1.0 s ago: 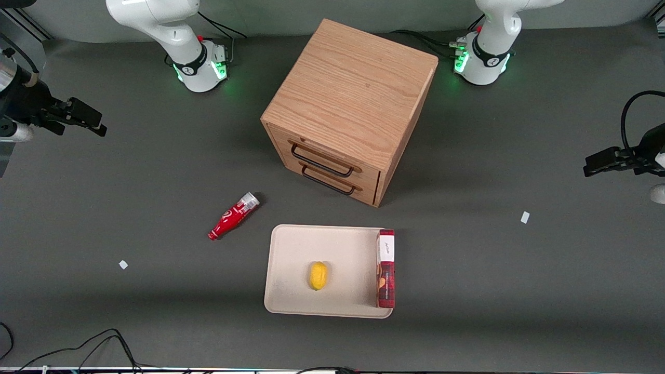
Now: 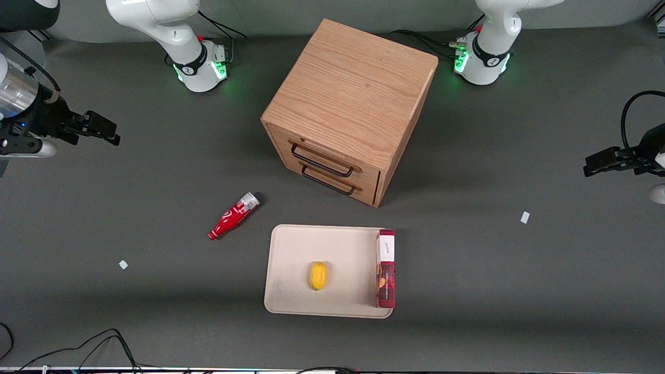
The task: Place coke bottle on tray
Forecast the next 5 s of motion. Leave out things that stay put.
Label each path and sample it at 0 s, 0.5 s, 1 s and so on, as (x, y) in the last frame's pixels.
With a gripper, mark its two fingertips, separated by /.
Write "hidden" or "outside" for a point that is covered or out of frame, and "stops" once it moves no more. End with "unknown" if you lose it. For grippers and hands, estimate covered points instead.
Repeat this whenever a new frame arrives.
red coke bottle: (235, 215) (235, 215) (235, 215) (235, 215) (235, 215) (235, 215) (233, 217) (216, 218) (209, 221) (233, 234) (267, 254)
gripper: (80, 142)/(118, 143) (138, 173)/(171, 182) (181, 192)/(206, 209) (211, 201)/(231, 219) (223, 205)/(241, 222) (230, 211)/(242, 222) (230, 214)/(241, 224) (208, 214)/(222, 223) (192, 217)/(210, 224) (241, 230)/(261, 230) (271, 262)/(289, 259)

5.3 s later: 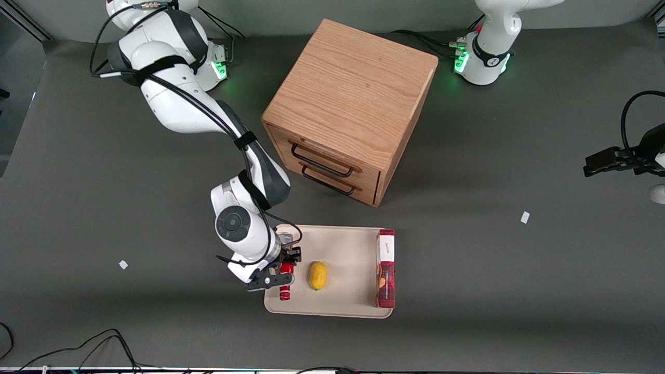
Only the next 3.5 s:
gripper: (277, 266)/(294, 263) (277, 267)/(293, 264) (277, 269)/(297, 267) (274, 271)/(302, 268) (274, 274)/(302, 271) (233, 270)/(265, 269) (162, 232)/(195, 230) (119, 171)/(152, 171)

